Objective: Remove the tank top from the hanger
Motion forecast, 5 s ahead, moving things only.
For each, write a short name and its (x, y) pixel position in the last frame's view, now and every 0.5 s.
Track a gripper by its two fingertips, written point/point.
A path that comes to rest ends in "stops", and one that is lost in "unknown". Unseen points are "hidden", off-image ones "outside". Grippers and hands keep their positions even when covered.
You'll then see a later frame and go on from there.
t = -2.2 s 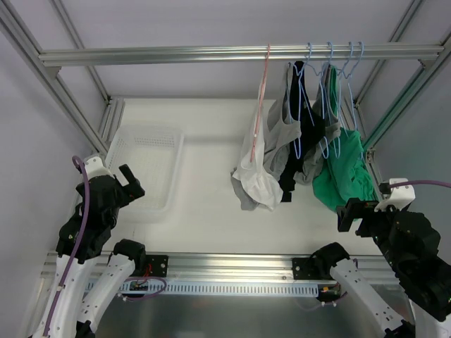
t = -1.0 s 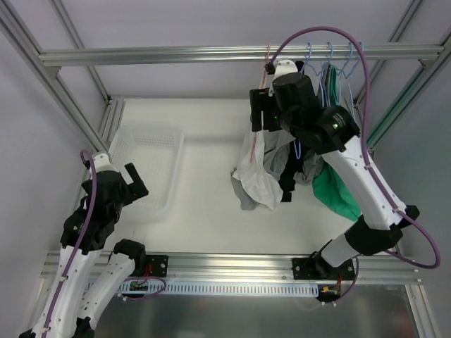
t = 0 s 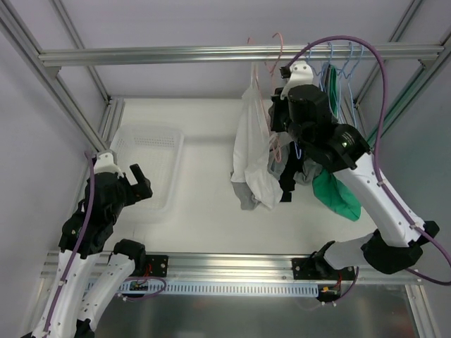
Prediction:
pink wire hanger: (267, 99) (267, 148) (279, 171) (283, 178) (282, 183) (286, 191) (282, 171) (257, 123) (259, 109) (273, 112) (266, 100)
white tank top: (254, 151) (258, 172) (260, 187) (261, 192) (259, 189) (255, 189) (254, 204) (253, 213) (252, 214) stops
robot's left gripper: (121, 188)/(148, 180) (171, 160)/(192, 169) (224, 146)/(238, 156) (233, 135)/(241, 141) (238, 141)/(239, 141) (200, 119)/(201, 119) (225, 156)/(226, 156) (232, 209)/(232, 209) (203, 199)/(223, 207) (177, 192)/(201, 197) (176, 196)/(200, 202)
robot's right gripper: (271, 110)/(271, 110) (276, 163)/(276, 163) (293, 190)/(293, 190) (293, 197)/(293, 197) (295, 195)/(295, 195) (301, 215)/(301, 215) (304, 206)/(304, 206) (257, 148)/(257, 148) (283, 158)/(283, 158) (279, 133)/(279, 133) (268, 114)/(268, 114)

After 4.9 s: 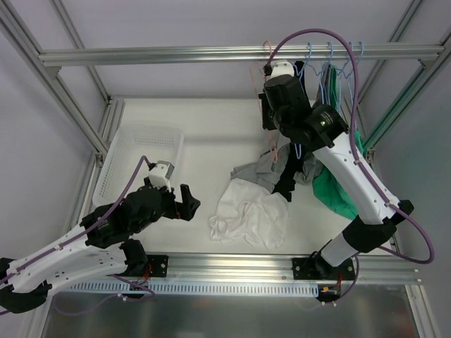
pink wire hanger: (266, 100) (267, 102) (268, 100) (263, 92) (258, 98) stops
white tank top: (250, 215) (250, 215) (250, 215) (250, 215) (250, 215) (250, 215) (250, 215) (237, 210) (205, 190) (173, 164) (150, 154)
grey tank top: (271, 148) (271, 148) (271, 148) (271, 148) (271, 148) (271, 148) (271, 148) (270, 148) (263, 148) (246, 147) (236, 145)
robot's left gripper: (175, 196)/(199, 202) (198, 200)/(220, 211) (202, 198)/(223, 209) (202, 199)/(223, 210) (202, 201)/(222, 212) (217, 205)/(238, 219) (243, 205)/(264, 217) (231, 216)/(232, 216) (199, 170)/(200, 170) (166, 149)/(168, 148) (143, 140)/(145, 139)
robot's right gripper: (268, 114)/(268, 114) (268, 116)/(268, 116) (264, 116)/(264, 116) (268, 109)/(268, 109) (256, 113)/(256, 113) (250, 137)/(278, 132) (301, 187)/(327, 178) (309, 202)/(332, 191) (305, 208)/(327, 196) stops

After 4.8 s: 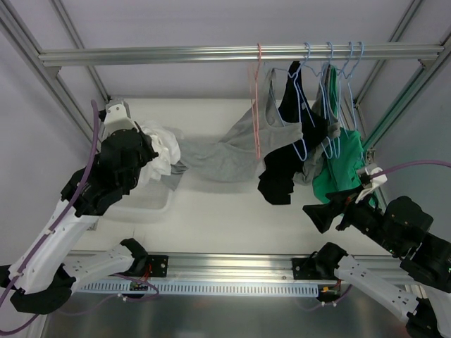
white tank top: (155, 152) (141, 159) (132, 171) (134, 186) stops
grey tank top: (237, 146) (234, 147) (233, 152) (236, 153) (242, 153) (242, 153) (246, 154) (254, 156) (259, 171) (279, 204) (279, 212)
blue wire hanger: (292, 101) (289, 101) (288, 101) (289, 101) (291, 101) (291, 101) (291, 99) (300, 100) (308, 134) (331, 186) (333, 197)
robot's left gripper: (147, 137)/(148, 137) (125, 141)/(128, 139) (108, 150)/(110, 149) (114, 159)/(137, 142) (128, 177)/(153, 174) (138, 186)/(162, 187) (141, 188)/(164, 190) (141, 188)/(164, 190) (154, 181)/(174, 187) (191, 134)/(204, 157) (267, 147)/(288, 170)
robot's right gripper: (304, 206)/(326, 194) (304, 206)/(325, 194) (304, 206)/(325, 194) (303, 205)/(325, 193) (290, 154)/(311, 146) (289, 116)/(298, 114) (293, 107)/(293, 107) (310, 100)/(310, 100) (318, 143)/(318, 143) (350, 203)/(350, 203) (353, 216)/(353, 216)

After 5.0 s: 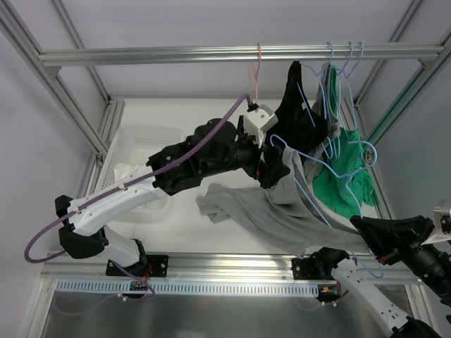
grey tank top: (279, 212) (281, 216) (278, 214) (274, 214) (276, 226) (275, 229) (273, 231) (276, 227) (279, 228) (276, 223) (270, 219)
blue wire hanger: (333, 197) (334, 200) (331, 207) (329, 217) (327, 222) (318, 218) (314, 211) (323, 186) (320, 149) (332, 127) (303, 128)
robot's left gripper: (268, 148)/(290, 169) (281, 152)/(289, 159) (283, 152)/(284, 152) (250, 136)/(251, 136) (269, 162)/(270, 162) (267, 179)/(268, 179) (241, 171)/(242, 171) (254, 173)/(254, 173) (307, 238)/(307, 239) (307, 248)/(307, 249) (264, 231)/(264, 231)
robot's right gripper: (353, 216)/(353, 216) (357, 221)/(357, 221) (347, 220)/(347, 220) (349, 243)/(349, 243) (356, 253)/(356, 253) (360, 237)/(360, 237) (351, 231)/(351, 231) (357, 210)/(357, 210) (345, 174)/(345, 174) (353, 153)/(353, 153) (324, 147)/(324, 147)

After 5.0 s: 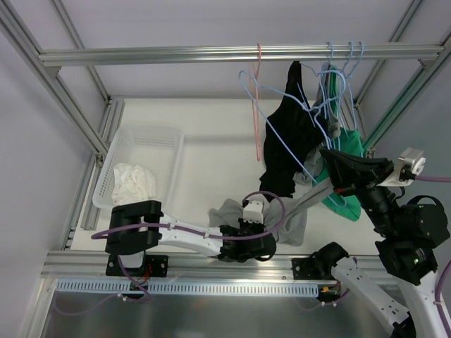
grey tank top: (269, 219) (258, 225) (247, 227) (236, 226) (236, 226) (236, 226) (236, 226) (236, 226) (233, 224) (190, 153) (142, 172)
blue wire hanger: (300, 128) (337, 84) (358, 95) (335, 125) (307, 114) (286, 97) (276, 99) (268, 100) stops
robot's left gripper: (261, 231)/(262, 231) (248, 233)/(248, 233) (232, 233)/(237, 233) (207, 217)/(232, 220) (207, 206)/(231, 212) (209, 209)/(234, 218) (210, 211)/(234, 221) (230, 216)/(253, 230) (245, 223)/(248, 223) (179, 146)/(183, 145) (134, 155)/(138, 153)
robot's right gripper: (323, 146)/(323, 146) (335, 132)/(335, 132) (363, 139)/(363, 139) (338, 172)/(338, 172) (313, 132)/(313, 132) (292, 102)/(292, 102) (278, 108)/(278, 108) (299, 138)/(331, 130) (333, 182)/(362, 168) (335, 194)/(362, 179) (328, 196)/(354, 180)

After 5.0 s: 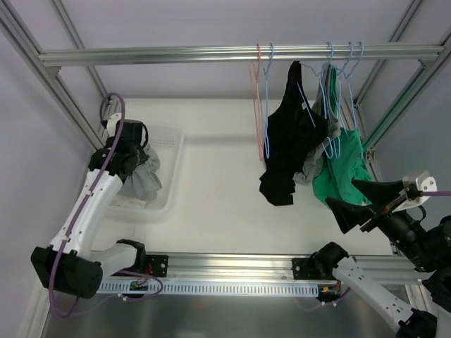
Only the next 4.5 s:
grey tank top: (139, 174) (144, 182) stops
black tank top: (291, 137) (291, 137) (291, 137) (289, 138) (286, 138) (292, 150) (306, 187) (310, 222) (310, 224) (299, 221)
blue wire hanger: (317, 100) (317, 100) (317, 100) (313, 99) (308, 96) (317, 113) (333, 170) (343, 215) (343, 219) (333, 225)
robot's left gripper: (133, 158)/(140, 155) (119, 143)/(146, 131) (142, 192)/(166, 192) (144, 191)/(167, 193) (147, 191)/(169, 193) (152, 191)/(173, 195) (209, 152)/(222, 174) (281, 156)/(302, 179) (298, 163)/(298, 163) (238, 136)/(239, 136)
robot's right gripper: (327, 196)/(352, 180) (306, 167)/(336, 158) (319, 112)/(337, 107) (314, 107)/(322, 105) (307, 107)/(307, 107) (320, 113)/(320, 113) (335, 196)/(335, 196) (349, 235)/(349, 235) (348, 239)/(348, 239) (336, 249)/(336, 249)

